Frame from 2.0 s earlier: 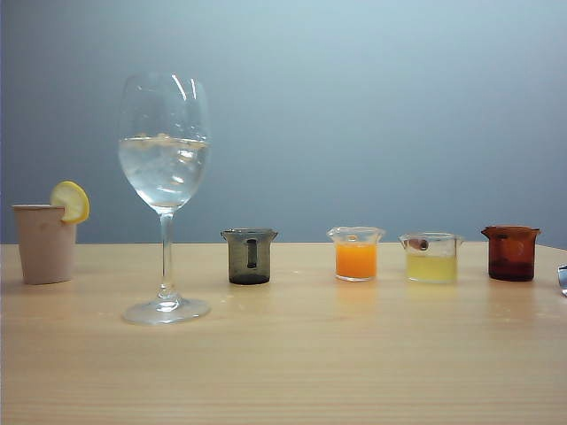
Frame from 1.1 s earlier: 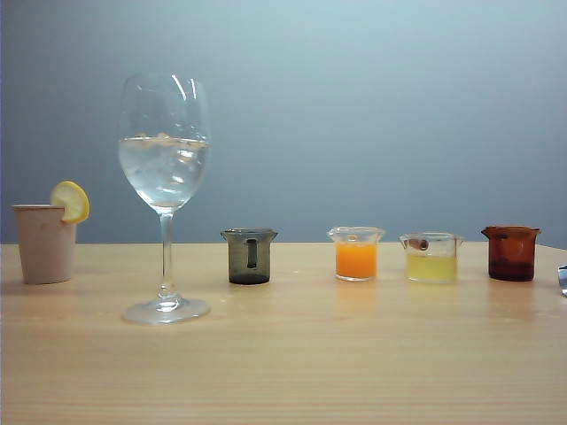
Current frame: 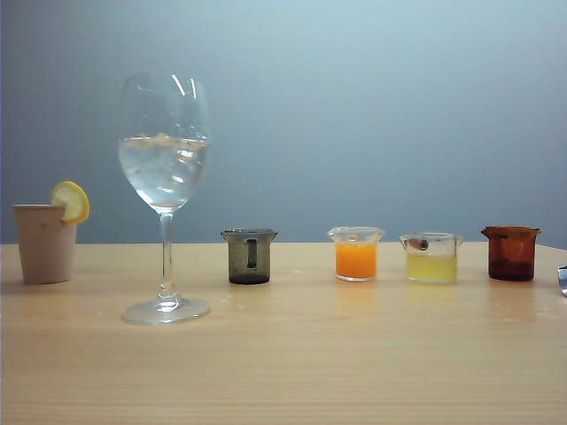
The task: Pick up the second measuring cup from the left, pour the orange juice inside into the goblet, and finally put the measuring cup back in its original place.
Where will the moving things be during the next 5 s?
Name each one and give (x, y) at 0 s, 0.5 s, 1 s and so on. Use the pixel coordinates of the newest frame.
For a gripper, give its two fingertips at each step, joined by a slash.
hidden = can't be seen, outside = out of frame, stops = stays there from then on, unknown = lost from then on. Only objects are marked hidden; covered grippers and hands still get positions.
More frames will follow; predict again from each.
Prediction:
robot's right gripper: outside (477, 3)/(481, 4) (430, 27)/(434, 27) (384, 127)/(388, 127) (367, 214)/(374, 215) (320, 236)/(390, 246) (324, 255)/(391, 263) (314, 258)/(377, 266) (318, 257)/(380, 266) (318, 256)/(378, 264) (331, 260)/(368, 265)

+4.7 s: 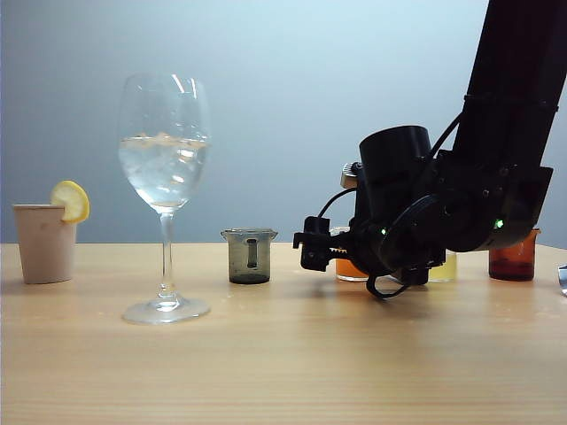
clear measuring cup of orange juice: (356, 253) (357, 252) (357, 251) (352, 229) (347, 177) (347, 115) (323, 65) (277, 43) (257, 27) (249, 27) (236, 28)
robot's right gripper: (320, 256)/(378, 264) (331, 261)/(368, 266) (330, 261)/(364, 265) (321, 243)/(354, 248) (320, 189)/(353, 195) (323, 117)/(357, 125) (288, 71)/(321, 86) (237, 43)/(276, 56) (230, 31)/(269, 40) (217, 26)/(256, 32) (209, 41)/(248, 46)

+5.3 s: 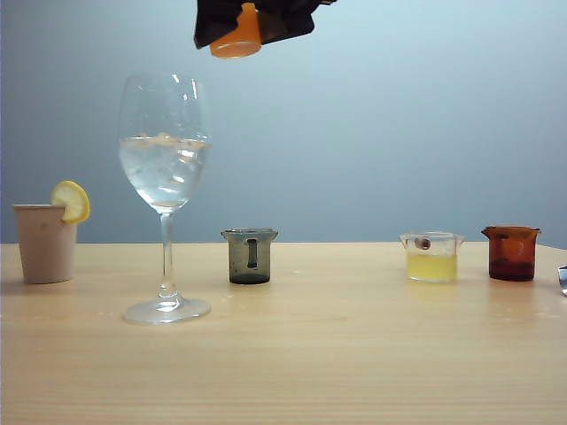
clear measuring cup of orange juice: (232, 27) (221, 42) (217, 38) (206, 46) (204, 47) (202, 47) (205, 47) (204, 46) stops
robot's right gripper: (203, 39)/(242, 42) (192, 56)/(230, 56) (189, 52)/(227, 49) (180, 62)/(216, 54) (181, 69)/(214, 55) (183, 71)/(213, 53) (191, 74)/(219, 54) (192, 75)/(217, 52) (193, 76)/(216, 51) stops

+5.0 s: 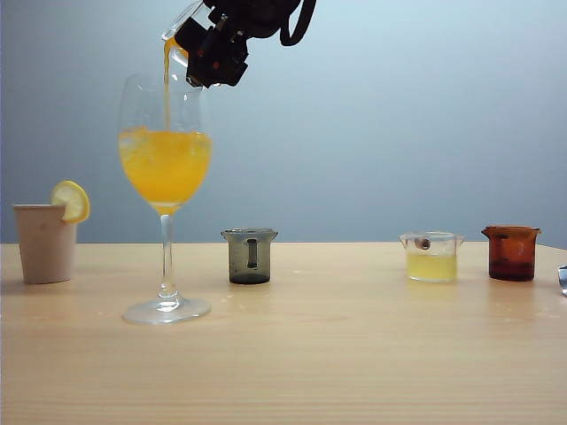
robot's right gripper: (194, 76)/(215, 48) (195, 77)/(213, 47) (197, 76)/(212, 45) (199, 78)/(210, 43) (199, 78)/(210, 43) (200, 78)/(209, 42) (201, 79)/(208, 42) (202, 79)/(207, 41) (203, 80)/(205, 41) (206, 79)/(202, 38) (206, 74)/(201, 32)

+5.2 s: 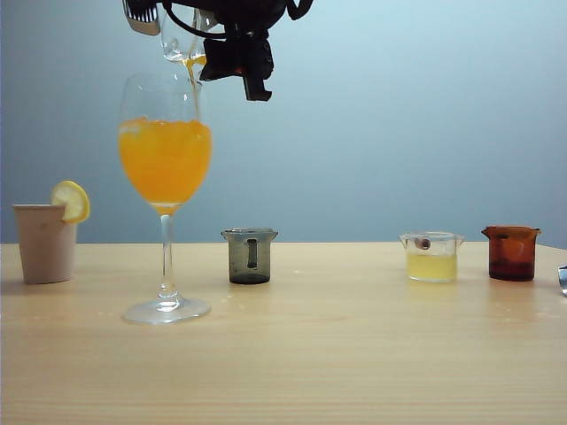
clear measuring cup of orange juice: (200, 35) (192, 32) (192, 30) (192, 30) (190, 31) (190, 22) (239, 2) (305, 2) (330, 63) (327, 135) (328, 190)
robot's right gripper: (205, 73)/(199, 30) (197, 70)/(189, 27) (199, 67)/(188, 22) (201, 66)/(186, 22) (199, 66)/(187, 22) (190, 57)/(199, 20) (233, 13)/outside (283, 13)/(317, 6) (304, 87)/(339, 85) (308, 150)/(343, 148) (311, 200)/(345, 199)

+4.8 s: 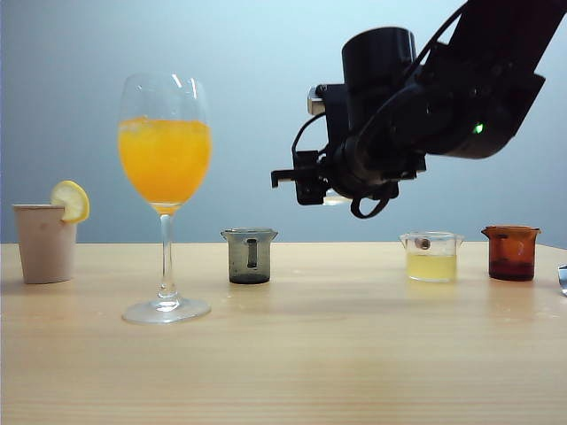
clear measuring cup of orange juice: (329, 178) (327, 208) (330, 220) (330, 240) (329, 247) (325, 250) (323, 253) stops
robot's right gripper: (312, 187)/(346, 185) (310, 218)/(344, 217) (315, 223)/(349, 222) (311, 249)/(344, 247) (309, 257)/(342, 255) (300, 256)/(333, 255) (300, 262)/(335, 260) (299, 266)/(336, 263) (294, 273)/(336, 268) (296, 264)/(338, 258) (309, 264)/(352, 256)

